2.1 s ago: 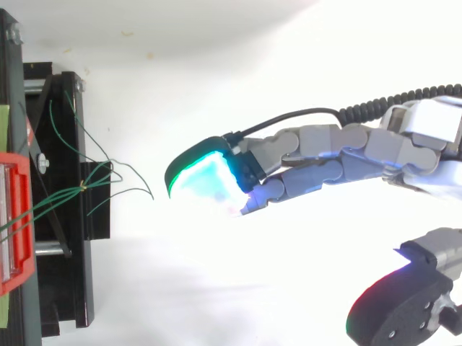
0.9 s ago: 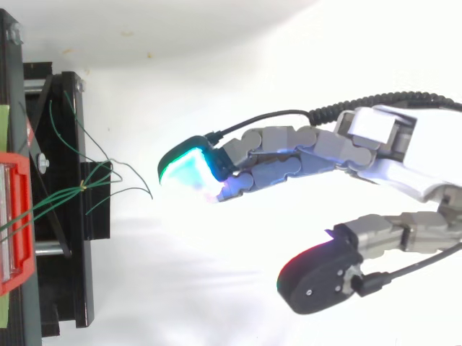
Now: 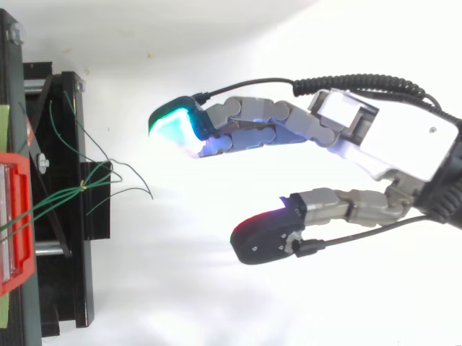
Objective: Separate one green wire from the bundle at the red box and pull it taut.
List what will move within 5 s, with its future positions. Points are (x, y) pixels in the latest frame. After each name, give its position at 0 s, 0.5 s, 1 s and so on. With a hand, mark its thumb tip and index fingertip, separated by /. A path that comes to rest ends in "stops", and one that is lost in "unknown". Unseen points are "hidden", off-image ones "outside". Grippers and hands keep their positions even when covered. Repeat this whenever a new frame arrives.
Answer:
green wire bundle: (81, 185) (81, 185) (81, 185) (81, 185) (81, 189) (87, 208) (88, 207) (92, 214) (98, 224) (108, 236) (130, 249)
robot hand: (229, 232)/(159, 149) (198, 212)/(138, 143) (167, 193)/(116, 136) (135, 184)/(85, 130) (117, 216)/(64, 169) (109, 247)/(61, 209) (102, 240)/(61, 209) (102, 249)/(66, 223) (108, 264)/(78, 242) (114, 275)/(88, 262) (122, 283)/(108, 287)

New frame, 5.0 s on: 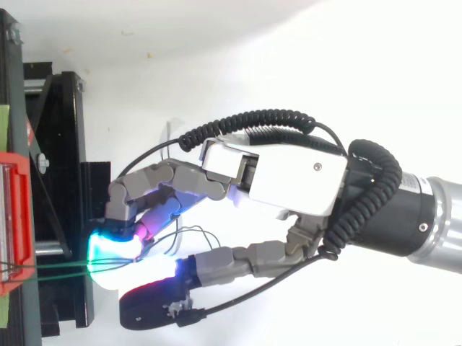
green wire bundle: (130, 249) (139, 259) (133, 243) (128, 227) (132, 217) (138, 203) (140, 192) (145, 192) (154, 202) (159, 213) (159, 225)
robot hand: (122, 283)/(108, 287) (122, 304)/(119, 301) (118, 283)/(114, 281) (116, 265)/(110, 262) (123, 249)/(119, 248) (142, 218)/(139, 225) (163, 193)/(158, 204) (181, 187)/(174, 200) (191, 196)/(180, 200) (197, 215)/(183, 207) (203, 231)/(187, 219)

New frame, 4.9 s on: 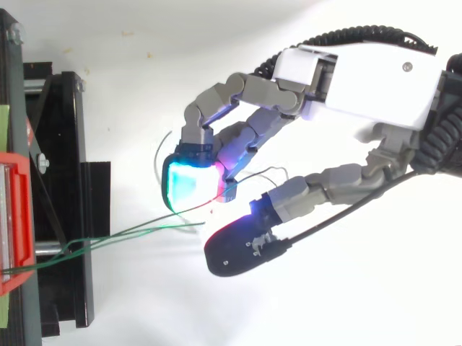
green wire bundle: (159, 224) (157, 227) (156, 231) (157, 228) (161, 240) (163, 254) (163, 258) stops
robot hand: (204, 232)/(187, 218) (197, 225)/(188, 219) (191, 218)/(188, 221) (190, 220)/(191, 223) (190, 233)/(192, 234) (192, 254)/(194, 251) (192, 261)/(195, 258) stops

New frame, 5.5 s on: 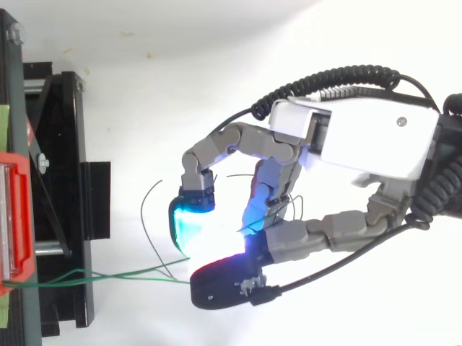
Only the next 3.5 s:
green wire bundle: (163, 259) (163, 259) (163, 260) (163, 263) (163, 268) (163, 273) (162, 281) (162, 285)
robot hand: (193, 265)/(196, 262) (193, 265)/(196, 262) (193, 267)/(196, 263) (193, 271)/(196, 267) (193, 278)/(196, 272) (194, 286)/(196, 280) (194, 298)/(196, 290) (194, 305)/(196, 296)

